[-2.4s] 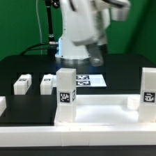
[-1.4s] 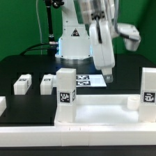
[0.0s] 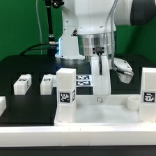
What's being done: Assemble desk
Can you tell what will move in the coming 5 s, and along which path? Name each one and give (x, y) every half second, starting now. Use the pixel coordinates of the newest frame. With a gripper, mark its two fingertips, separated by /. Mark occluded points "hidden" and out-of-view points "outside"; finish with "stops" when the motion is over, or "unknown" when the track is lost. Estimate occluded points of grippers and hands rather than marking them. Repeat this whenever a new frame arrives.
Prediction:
white desk top with two legs: (107, 107) (107, 107) (107, 108) (102, 104) (98, 101) (101, 100) (103, 99) (98, 98) (90, 97) (86, 98) (95, 101)
gripper: (101, 97)/(102, 103) (101, 99)/(101, 100) (101, 99)/(101, 100) (90, 97)/(91, 98) (79, 95)/(80, 96) (75, 96)/(77, 97) (72, 99)/(74, 98) (68, 101)/(70, 100) (76, 104)/(77, 103) (76, 105)/(76, 104) (91, 111)/(91, 110)

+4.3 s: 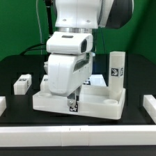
white desk top with two legs: (82, 97) (91, 99) (101, 102) (106, 104) (107, 107) stops
gripper: (73, 104)/(73, 103) (93, 111)/(93, 110) (91, 111)/(91, 110) (111, 114)/(111, 113) (109, 118)/(109, 117) (110, 123)/(107, 113) (109, 123)/(106, 113) (80, 74)/(85, 70) (58, 79)/(78, 77) (12, 63)/(45, 64) (5, 63)/(39, 64)

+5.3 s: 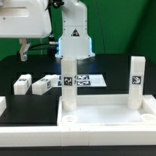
gripper: outside/(20, 59) (5, 68)/(31, 69) (15, 75)/(40, 77) (7, 71)/(29, 73) (7, 71)/(29, 73) (23, 71)/(43, 74) (24, 73)/(44, 76) (31, 79)/(51, 82) (31, 82)/(51, 85) (36, 83)/(45, 84) (36, 83)/(45, 84)

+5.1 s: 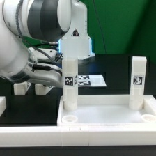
white desk leg: (46, 85) (61, 67) (77, 50) (91, 37) (98, 39) (112, 44) (129, 45) (139, 52) (148, 66) (151, 77) (150, 86)
gripper: (36, 83)/(45, 84) (35, 53)/(44, 54) (45, 42)/(55, 42) (89, 22)/(101, 22) (89, 23)/(103, 23) (105, 20)/(120, 19) (123, 19)/(139, 17) (131, 26)/(147, 24) (141, 42)/outside (144, 53)/outside (144, 60)/outside

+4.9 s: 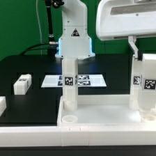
white desk leg: (149, 85) (151, 89) (153, 93) (153, 94) (152, 94) (152, 94) (152, 94) (152, 94) (152, 94) (152, 94) (151, 93)
gripper: (143, 60)/outside (147, 62)/outside (148, 69)/outside (148, 69)/outside (140, 70)/outside (137, 71)/outside (132, 63)/outside (136, 60)/outside (141, 71)/outside (145, 71)/outside (148, 71)/outside

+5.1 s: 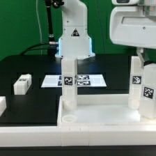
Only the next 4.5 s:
white desk leg: (151, 93) (152, 94) (153, 95) (153, 95) (152, 95) (152, 95) (153, 95) (153, 95) (151, 94) (151, 95)
gripper: (150, 71)/outside outside outside (155, 72)/outside (155, 72)/outside (147, 73)/outside (145, 76)/outside (150, 76)/outside (152, 74)/outside (154, 76)/outside

